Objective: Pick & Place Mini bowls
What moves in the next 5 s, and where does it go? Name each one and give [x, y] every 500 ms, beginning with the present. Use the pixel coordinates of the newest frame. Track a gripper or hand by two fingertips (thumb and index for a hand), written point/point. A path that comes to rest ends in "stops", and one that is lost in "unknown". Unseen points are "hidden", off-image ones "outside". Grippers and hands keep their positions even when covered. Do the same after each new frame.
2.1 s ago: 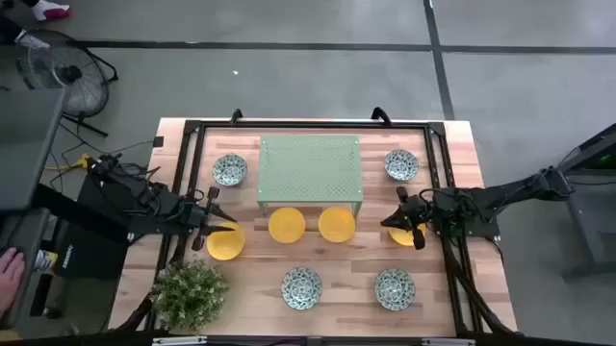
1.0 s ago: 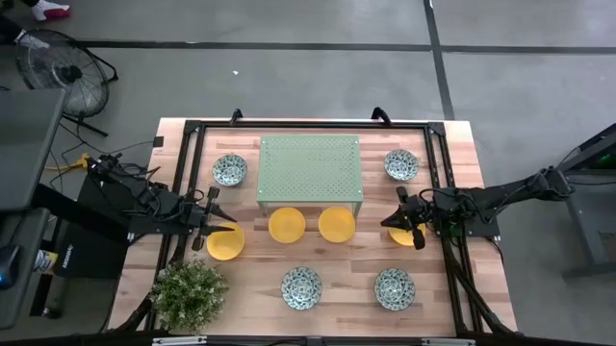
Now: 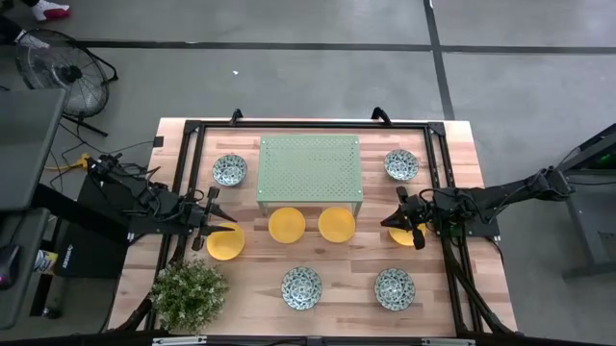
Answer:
robot's right gripper: [380, 224]/[380, 224] [380, 224]/[380, 224] [380, 224]/[380, 224] [378, 213]/[378, 213] [378, 205]/[378, 205] [382, 172]/[382, 172] [392, 161]/[392, 161] [401, 157]/[401, 157] [405, 162]/[414, 160] [410, 164]/[422, 163] [408, 167]/[419, 167]

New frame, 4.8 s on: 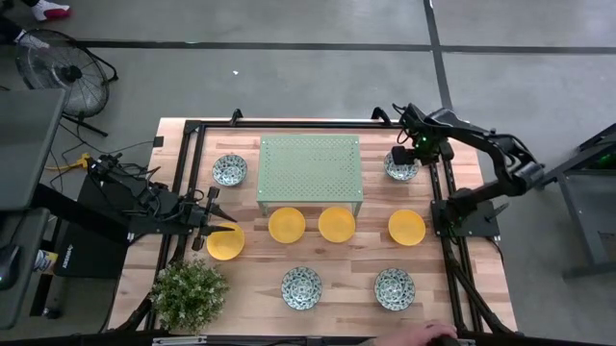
blue-and-white patterned bowl: [401, 165] [400, 166] [399, 167] [396, 167] [394, 162] [388, 153] [377, 145] [361, 147] [346, 155] [341, 159] [339, 161]
human hand: [430, 343]/[456, 334] [430, 344]/[456, 334] [430, 344]/[455, 334] [431, 343]/[456, 333] [436, 343]/[460, 330] [441, 344]/[467, 335] [433, 344]/[458, 343] [398, 344]/[419, 344] [364, 344]/[383, 344] [350, 344]/[369, 344] [346, 344]/[365, 344]
robot's right gripper: [410, 165]/[421, 164] [410, 169]/[421, 169] [412, 172]/[417, 172] [407, 170]/[409, 170] [405, 164]/[405, 164] [401, 152]/[402, 152] [387, 145]/[387, 145] [370, 150]/[370, 149] [354, 154]/[354, 154] [353, 160]/[354, 159] [350, 159]/[351, 159]

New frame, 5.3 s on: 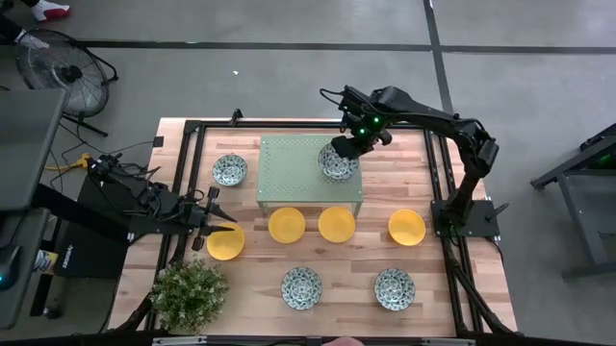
human hand: [345, 344]/[363, 344] [345, 344]/[363, 344] [348, 344]/[368, 344] [360, 344]/[379, 344] outside outside outside outside outside outside outside
robot's right gripper: [349, 159]/[350, 159] [348, 160]/[350, 159] [344, 158]/[350, 156] [350, 152]/[358, 149] [374, 160]/[382, 156] [390, 178]/[397, 173] [408, 205]/[415, 200] [419, 219]/[427, 216] [408, 227]/[417, 226] [387, 237]/[395, 235] [386, 240]/[394, 238]

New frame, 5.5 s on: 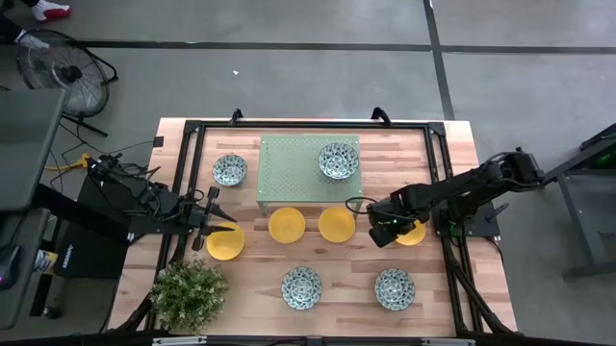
yellow bowl: [407, 227] [410, 224] [412, 221] [414, 219] hidden hidden hidden [359, 199] [349, 195] [333, 187] [317, 180]
robot's left gripper: [237, 223]/[235, 230] [237, 223]/[235, 230] [237, 223]/[235, 230] [237, 223]/[235, 230] [237, 223]/[235, 230] [237, 223]/[235, 230] [237, 223]/[235, 230] [238, 210]/[237, 218] [237, 206]/[237, 213] [237, 208]/[236, 215] [230, 192]/[231, 199]
robot's right gripper: [390, 238]/[396, 234] [393, 233]/[395, 232] [398, 233]/[398, 232] [406, 231]/[406, 231] [411, 222]/[411, 222] [398, 218]/[398, 218] [386, 220]/[386, 220] [375, 224]/[375, 224] [347, 207]/[347, 207] [326, 189]/[326, 189] [321, 190]/[321, 190]

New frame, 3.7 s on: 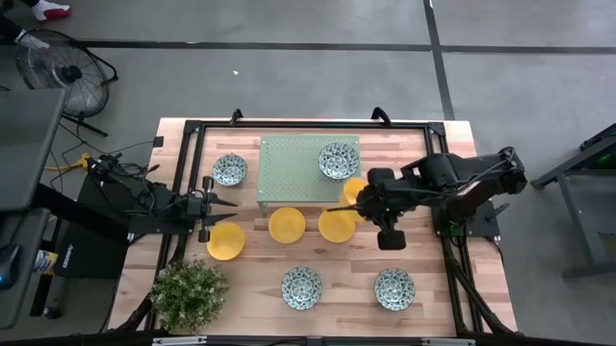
yellow bowl: [359, 199] [343, 192] [327, 185] [316, 182] [329, 214] [339, 243] [342, 250] [345, 253] [343, 250] stops
robot's left gripper: [237, 206]/[237, 214] [237, 206]/[237, 214] [237, 207]/[236, 215] [223, 189]/[223, 196] [241, 206]/[240, 214] [284, 236]/[280, 241] [320, 251]/[315, 253] [327, 251]/[321, 253] [329, 248]/[323, 250] stops
robot's right gripper: [366, 218]/[366, 218] [335, 200]/[335, 200] [321, 179]/[321, 179] [328, 203]/[328, 203] [343, 229]/[343, 229] [359, 257]/[359, 257] [366, 265]/[366, 265] [369, 266]/[369, 266] [367, 262]/[367, 262] [364, 260]/[364, 260] [361, 258]/[361, 258]

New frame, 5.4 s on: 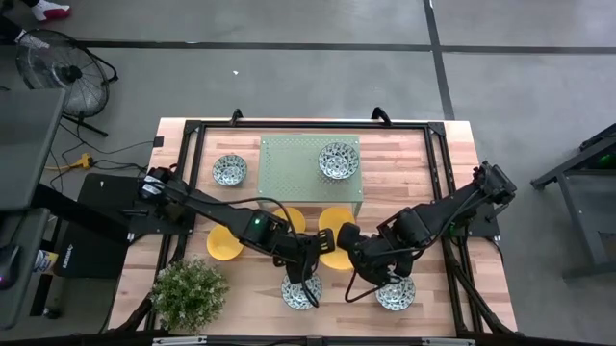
yellow bowl: [338, 248] [336, 241] [326, 225] [311, 192] [295, 158] [286, 154] hidden hidden hidden hidden [288, 163]
robot's left gripper: [324, 249]/[324, 249] [324, 244]/[324, 244] [309, 232]/[309, 232] [282, 200]/[282, 200] [280, 169]/[280, 169] [274, 170]/[274, 170] [274, 174]/[274, 174] [278, 176]/[278, 176] [282, 175]/[281, 178] [282, 172]/[278, 180] [288, 164]/[284, 172]
robot's right gripper: [360, 257]/[360, 257] [360, 254]/[351, 247] [359, 223]/[354, 207] [372, 213]/[376, 196] [377, 204]/[384, 189] stops

